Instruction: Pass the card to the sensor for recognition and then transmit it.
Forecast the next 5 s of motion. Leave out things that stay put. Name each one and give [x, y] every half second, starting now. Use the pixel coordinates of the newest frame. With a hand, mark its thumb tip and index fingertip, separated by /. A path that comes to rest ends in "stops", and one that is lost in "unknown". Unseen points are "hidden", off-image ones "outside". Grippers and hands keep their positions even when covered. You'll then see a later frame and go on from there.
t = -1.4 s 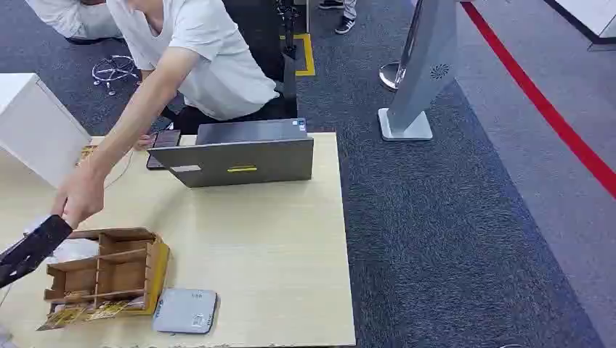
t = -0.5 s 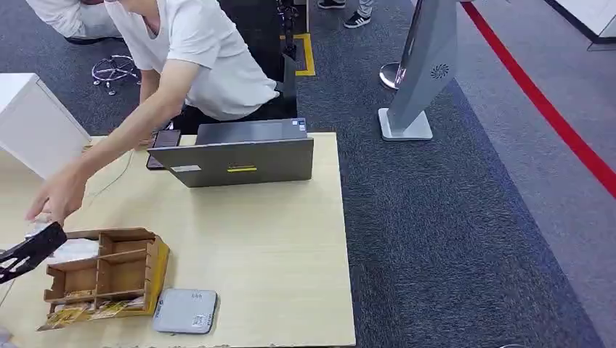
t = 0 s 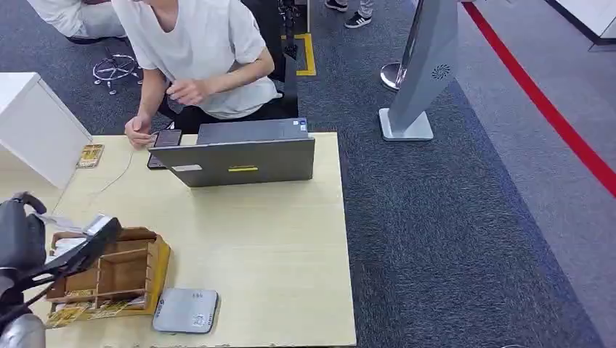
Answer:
white ID card: [60, 222] [118, 251] [176, 281] [190, 279] [159, 232] [117, 168] [101, 141] [121, 163] [138, 183] stops
robot hand: [40, 219]/[44, 210] [101, 244]/[104, 234] [162, 269]/[165, 258] [178, 266]/[181, 253] [148, 221]/[147, 206] [107, 161]/[101, 143] [103, 149]/[86, 94] [114, 219]/[92, 147] [113, 324]/[100, 252] [100, 341]/[83, 272] [93, 339]/[72, 274]
human hand on the right: [173, 88]/[167, 92] [213, 104]/[212, 109] [253, 119]/[256, 126] [203, 120]/[202, 131] [147, 127]/[146, 139] [128, 145]/[132, 155] [116, 143]/[119, 152] [131, 157]/[134, 164] [151, 150]/[151, 156] [170, 37]/[158, 39] [178, 0]/[162, 0]

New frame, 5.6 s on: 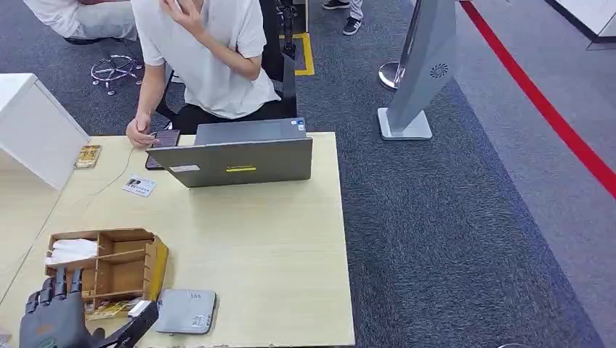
robot hand: [100, 330]/[79, 269] [103, 331]/[84, 269] [126, 319]/[112, 256] [137, 314]/[125, 252] [129, 319]/[115, 256] [124, 322]/[108, 259] [106, 326]/[87, 263] [97, 328]/[76, 264] [101, 326]/[81, 264] [106, 327]/[87, 266] [109, 328]/[90, 266]
human hand on the right: [180, 0]/[165, 0] [190, 1]/[173, 0] [192, 3]/[173, 0] [192, 5]/[174, 0] [192, 9]/[175, 0] stops

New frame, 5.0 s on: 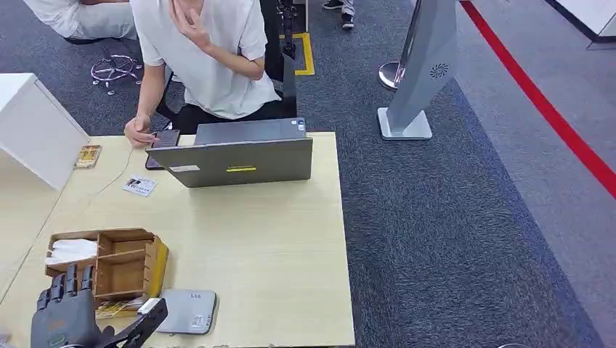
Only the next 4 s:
gold card: [108, 309] [109, 303] [111, 297] [108, 279] [89, 215] [71, 152] [143, 107] [209, 96] hidden
robot hand: [109, 328]/[90, 266] [108, 318]/[93, 272] [107, 308]/[97, 278] [101, 288]/[95, 269] [77, 226]/[69, 199] [54, 164]/[44, 129] [40, 205]/[13, 172] outside outside
human hand on the right: [192, 11]/[175, 0] [191, 10]/[175, 0] [191, 10]/[174, 0] [181, 18]/[166, 10] [135, 62]/[126, 60] [89, 105]/[86, 110] [145, 101]/[146, 112] [218, 96]/[217, 106] [261, 116]/[263, 125]

